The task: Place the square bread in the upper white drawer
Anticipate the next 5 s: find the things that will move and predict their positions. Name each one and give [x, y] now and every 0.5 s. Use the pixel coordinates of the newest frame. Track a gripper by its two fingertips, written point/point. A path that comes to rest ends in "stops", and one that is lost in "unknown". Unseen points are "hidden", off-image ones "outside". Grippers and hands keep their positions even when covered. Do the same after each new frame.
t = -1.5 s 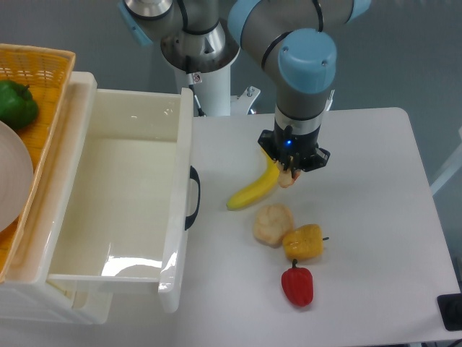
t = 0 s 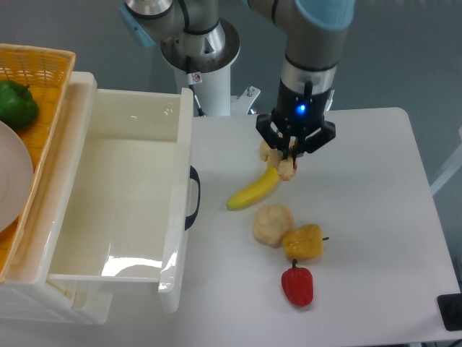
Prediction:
golden twisted bread: [279, 158] [255, 143] [223, 134] [173, 140] [153, 143] [143, 150] [149, 155] [156, 159] [157, 162] [153, 171] [142, 215]
gripper: [292, 166]/[286, 165] [273, 151]/[265, 150] [240, 138]/[232, 138] [186, 146]/[174, 144] [167, 151]/[144, 146] [157, 161]/[127, 152] [165, 167]/[119, 154] [170, 171]/[117, 155] [170, 172]/[117, 156] [167, 176]/[114, 160] [166, 180]/[114, 164]

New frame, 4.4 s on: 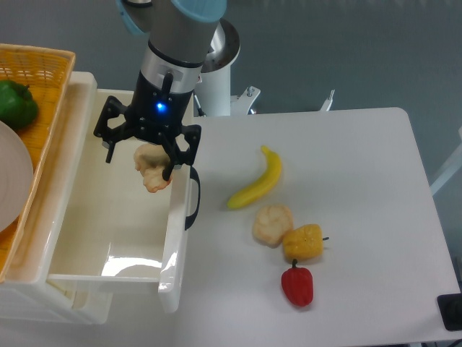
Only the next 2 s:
golden twisted bread: [154, 166] [143, 210] [141, 220] stops
gripper: [167, 176]/[114, 159] [165, 180]/[113, 164] [171, 178]/[118, 163] [232, 171]/[179, 159] [290, 161]/[240, 154]

